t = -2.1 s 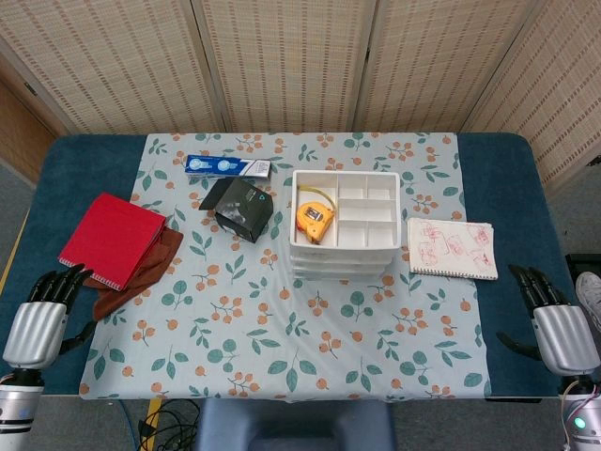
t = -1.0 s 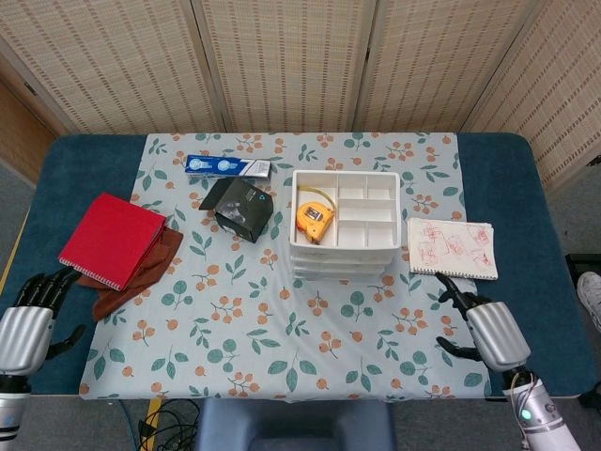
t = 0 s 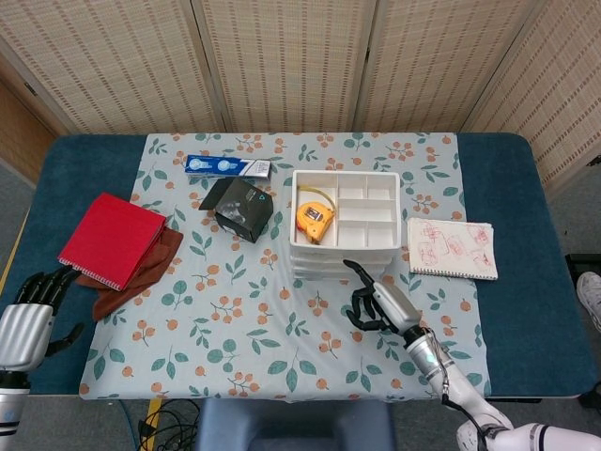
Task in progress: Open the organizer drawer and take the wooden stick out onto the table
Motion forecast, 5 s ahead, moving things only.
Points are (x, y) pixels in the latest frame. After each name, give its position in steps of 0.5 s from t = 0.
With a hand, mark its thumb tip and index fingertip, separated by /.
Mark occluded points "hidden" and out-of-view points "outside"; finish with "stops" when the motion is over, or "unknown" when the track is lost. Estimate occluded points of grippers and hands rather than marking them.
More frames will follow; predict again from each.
clear plastic drawer: (343, 231) (343, 231) (343, 231) (340, 233) (340, 241) (340, 250) (340, 250) (341, 254) (340, 267) (340, 277) (341, 282)
wooden stick: hidden hidden hidden hidden hidden (316, 254) (316, 254) (315, 259) (313, 273) (312, 282) (313, 286)
left robot hand: (82, 324)/(81, 272) (81, 323)/(81, 271) (82, 322)/(81, 270) (83, 321)/(82, 269) (85, 322)/(86, 270) (88, 323)/(89, 271) (91, 323)/(92, 272) (93, 323)/(93, 272) (95, 323)/(96, 272) stops
right robot hand: (347, 311)/(344, 261) (335, 306)/(331, 258) (332, 303)/(326, 259) (330, 298)/(322, 261) (332, 308)/(321, 272) (341, 322)/(328, 277) (354, 318)/(340, 268) (358, 315)/(345, 276) (360, 328)/(345, 295) (365, 336)/(346, 296) (371, 337)/(350, 285)

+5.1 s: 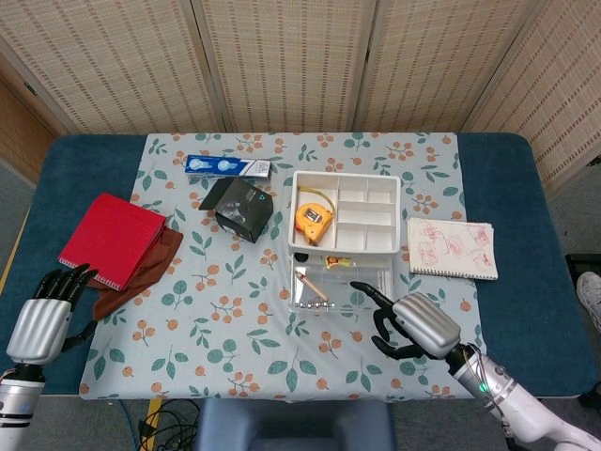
left robot hand: (97, 321)/(99, 271) (89, 321)/(88, 269) (82, 319)/(80, 268) stops
right robot hand: (373, 337)/(350, 283) (355, 309)/(313, 264) (340, 295)/(301, 271) (324, 293)/(298, 283) (317, 291)/(293, 291) (317, 291)/(293, 292) (315, 291)/(292, 293) (316, 290)/(296, 293) (319, 288)/(303, 292) stops

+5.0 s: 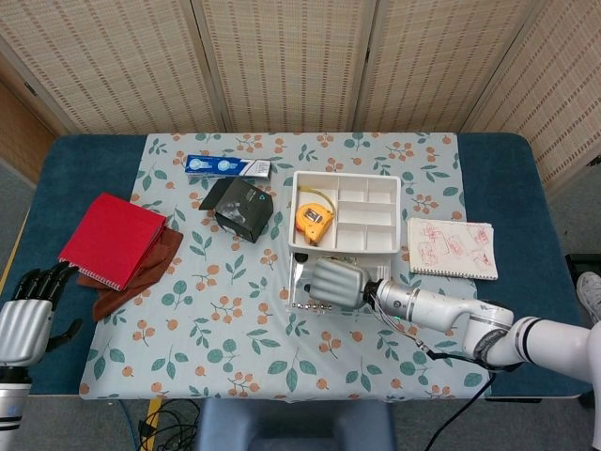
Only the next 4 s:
wooden stick: hidden hidden hidden hidden (344, 266) (421, 272) (430, 294) (409, 306) (408, 306)
left robot hand: (81, 319)/(79, 268) (81, 319)/(78, 268) (81, 319)/(78, 268) (82, 319)/(80, 267) (88, 314)/(86, 262) (95, 312)/(96, 260) stops
right robot hand: (320, 286)/(305, 288) (319, 286)/(304, 288) (318, 286)/(303, 288) (315, 282)/(295, 281) (344, 277)/(327, 268) (421, 280)/(408, 264) (433, 299)/(422, 282) (433, 305)/(419, 282) (454, 300)/(439, 271)

